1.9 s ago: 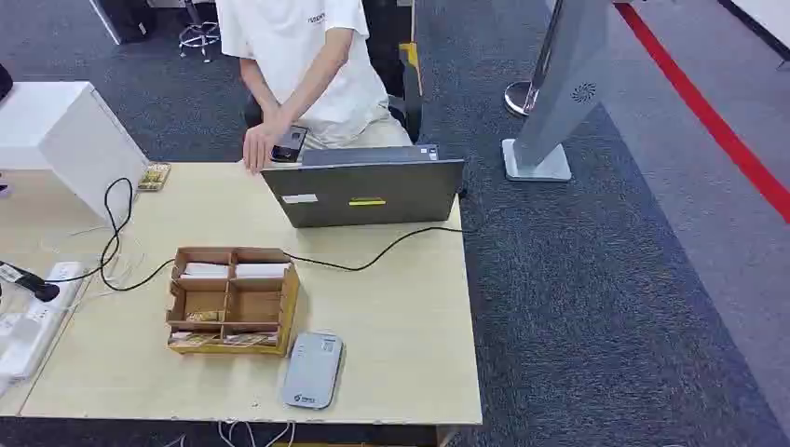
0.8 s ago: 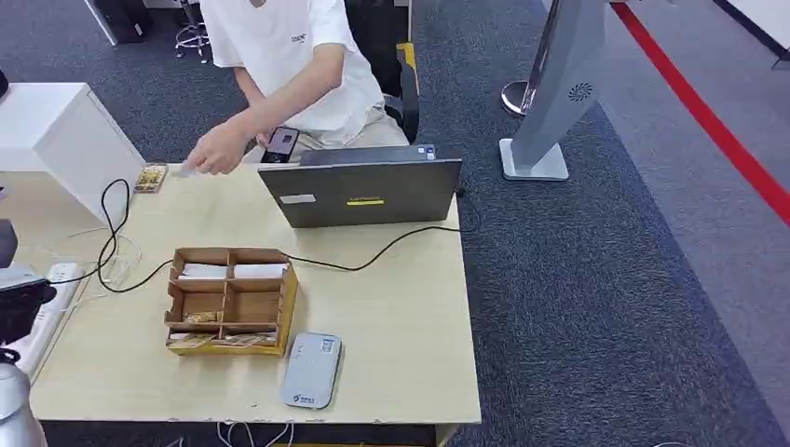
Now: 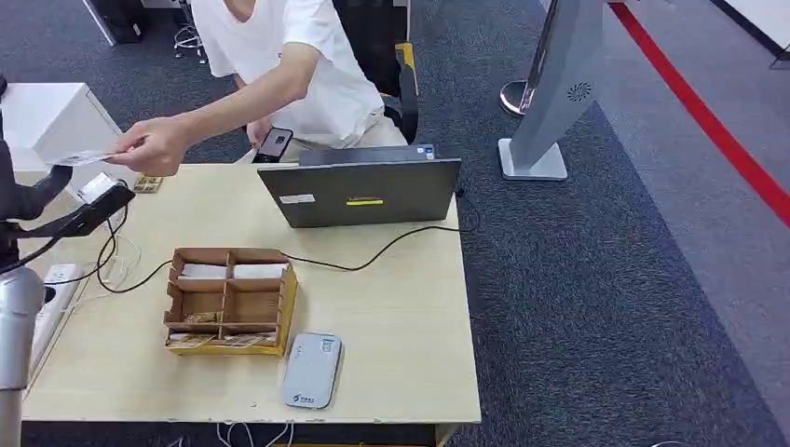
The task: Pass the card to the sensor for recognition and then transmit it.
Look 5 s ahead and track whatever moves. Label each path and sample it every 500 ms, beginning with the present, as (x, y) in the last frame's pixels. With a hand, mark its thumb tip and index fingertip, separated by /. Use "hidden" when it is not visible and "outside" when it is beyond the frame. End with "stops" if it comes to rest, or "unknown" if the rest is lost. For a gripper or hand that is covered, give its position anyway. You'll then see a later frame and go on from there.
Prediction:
white printed card: (84, 158) (60, 161) (35, 164) (16, 163) (10, 164) (9, 165) (54, 166) (230, 173) (260, 191) (298, 262) (321, 340)
gray robot hand: (64, 169)/(0, 114) (42, 171)/(1, 119) (19, 173)/(2, 124) (2, 168)/(2, 133) (2, 166)/(0, 148) (1, 167)/(0, 151) (45, 168)/(45, 152) (218, 173)/(224, 158) (246, 192)/(252, 177) (283, 266)/(290, 254) (305, 345)/(313, 332)
human hand on the left: (264, 132)/(258, 148) (264, 132)/(258, 148) (263, 132)/(258, 147) (263, 132)/(258, 147) (263, 133)/(258, 148) (263, 133)/(258, 148) (266, 135)/(262, 150) (272, 142)/(269, 155) stops
human hand on the right: (116, 149)/(105, 159) (87, 153)/(77, 163) (57, 158)/(50, 167) (35, 160)/(29, 168) (80, 155)/(70, 168) (267, 123)/(264, 131) (387, 144)/(395, 154) (396, 148)/(403, 157) stops

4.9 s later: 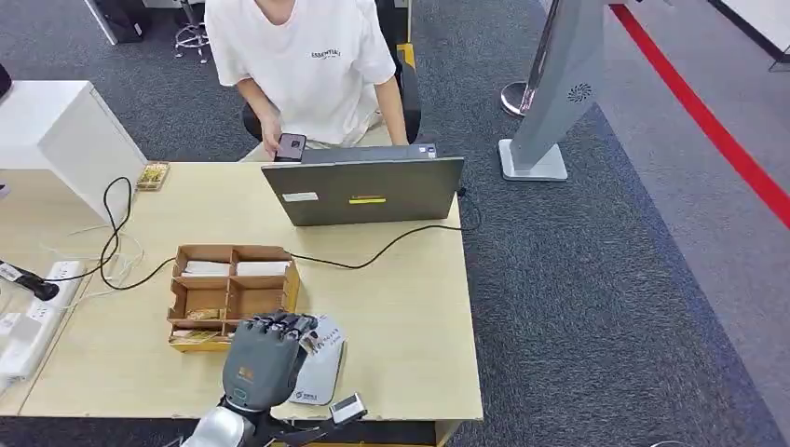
white printed card: (321, 337) (322, 350) (317, 371) (313, 376) (310, 376) (301, 356) (275, 313) (180, 239) (129, 198) (139, 198) (192, 194)
gray robot hand: (305, 342)/(314, 330) (304, 354)/(313, 342) (300, 372)/(308, 361) (297, 376)/(304, 367) (294, 376)/(302, 367) (284, 359)/(292, 347) (253, 322)/(263, 307) (158, 249)/(165, 236) (113, 205)/(114, 191) (119, 195)/(114, 172) (177, 256)/(182, 220)
human hand on the right: (393, 148)/(400, 157) (393, 148)/(400, 157) (393, 148)/(400, 157) (392, 148)/(399, 157) (373, 145)/(378, 155) (320, 136)/(323, 149) (249, 137)/(249, 153) (221, 156)/(218, 174) (150, 173)/(139, 183) (145, 174)/(138, 189) (211, 156)/(206, 171)

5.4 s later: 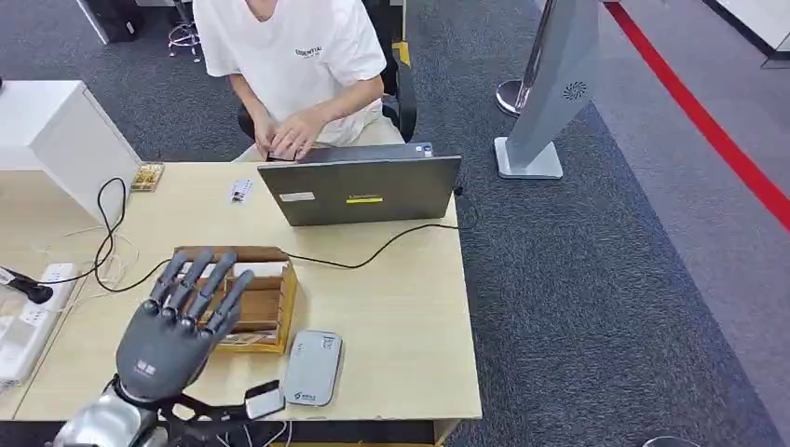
gray robot hand: (233, 319)/(249, 273) (236, 379)/(221, 322) (228, 396)/(232, 327) (228, 400)/(236, 328) (217, 373)/(209, 310) (222, 372)/(215, 310) (226, 371)/(221, 309) (222, 363)/(217, 300) (229, 359)/(235, 294) (234, 350)/(244, 286) (234, 352)/(248, 288)
human hand on the right: (274, 140)/(270, 152) (391, 156)/(425, 159) stops

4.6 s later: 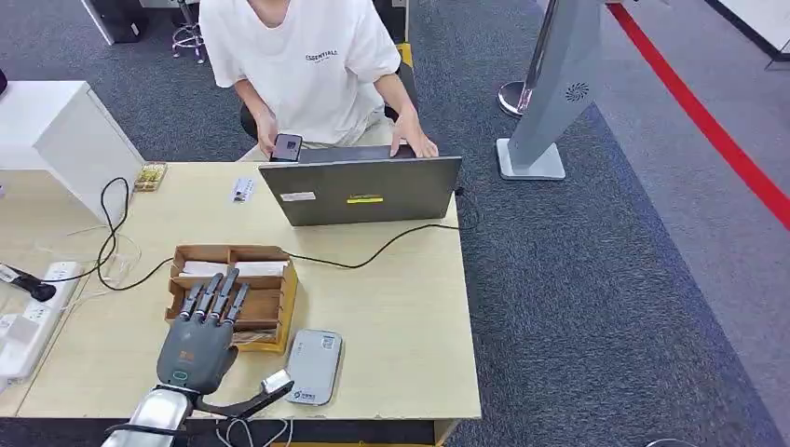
tan patterned card: (249, 337) (249, 337) (249, 337) (249, 337) (249, 337) (248, 338) (247, 339) (247, 337) (208, 279) (184, 189) (199, 102)
gray robot hand: (235, 348)/(246, 284) (234, 354)/(248, 288) (232, 356)/(249, 290) (231, 358)/(248, 293) (235, 350)/(246, 314) (236, 347)/(243, 324) (236, 345)/(240, 331) (236, 343)/(241, 329) (194, 283)/(202, 268) (165, 189)/(175, 172) (177, 106)/(184, 89)
human hand on the right: (393, 156)/(421, 159) (393, 156)/(421, 159) (392, 157)/(421, 159) (391, 157)/(421, 159) (391, 157)/(421, 159) (391, 157)/(421, 159) (391, 157)/(421, 159) (391, 157)/(421, 159) (391, 156)/(421, 158) (312, 133)/(320, 140) (213, 130)/(220, 105)

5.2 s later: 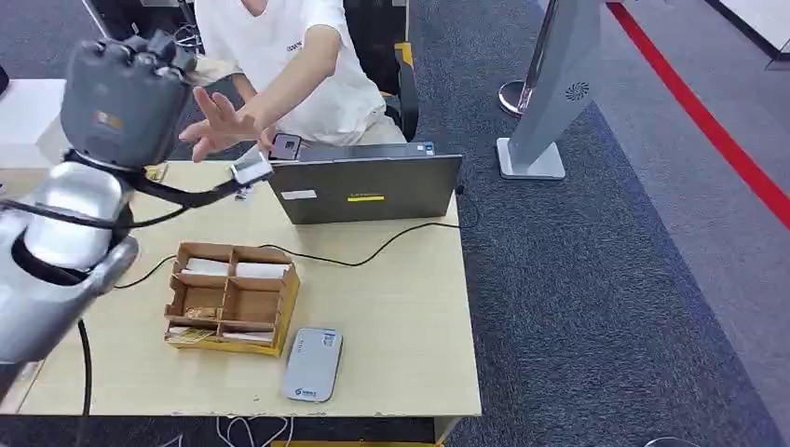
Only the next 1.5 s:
tan patterned card: (211, 70) (180, 162) (184, 169) (212, 184)
gray robot hand: (188, 80)/(194, 64) (169, 170)/(174, 157) (175, 194)/(172, 153) (173, 210)/(167, 138)
human hand on the right: (181, 137)/(197, 90) (190, 167)/(176, 157) (194, 168)/(188, 188) (206, 168)/(201, 180)

